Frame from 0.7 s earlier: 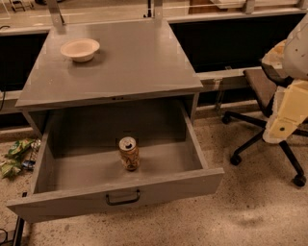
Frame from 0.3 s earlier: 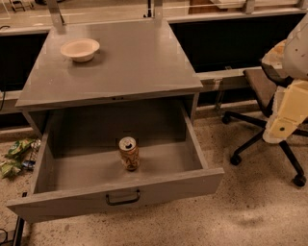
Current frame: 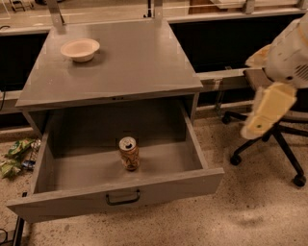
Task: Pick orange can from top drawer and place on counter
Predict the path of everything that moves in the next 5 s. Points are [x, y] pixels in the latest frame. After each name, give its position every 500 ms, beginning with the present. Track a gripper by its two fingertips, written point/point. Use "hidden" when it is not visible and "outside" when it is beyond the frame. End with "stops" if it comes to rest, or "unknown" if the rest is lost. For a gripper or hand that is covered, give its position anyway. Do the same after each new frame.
orange can: [129, 154] [129, 154] [129, 154] [129, 154] [129, 154] [129, 154] [129, 154] [129, 154] [129, 154] [129, 151] [131, 144]
robot gripper with yellow fingers: [245, 134]/[247, 63] [204, 125]/[213, 67] [178, 127]/[189, 73] [158, 134]/[170, 80] [147, 145]/[160, 94] [138, 159]/[152, 110] [129, 169]/[143, 120] [128, 170]/[142, 124] [125, 166]/[137, 127] [122, 156]/[131, 129] [123, 147]/[130, 127]

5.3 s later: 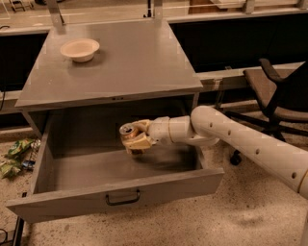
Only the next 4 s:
orange can: [132, 140] [135, 127] [140, 111] [148, 83] [151, 61] [148, 48] [140, 46] stops
robot gripper with yellow fingers: [124, 143]/[132, 124] [128, 131]/[136, 110] [132, 113]/[141, 91] [139, 85]/[152, 63] [142, 62]/[155, 43] [139, 47]/[151, 32] [131, 43]/[143, 30] [130, 45]/[145, 32] [129, 50]/[150, 33]

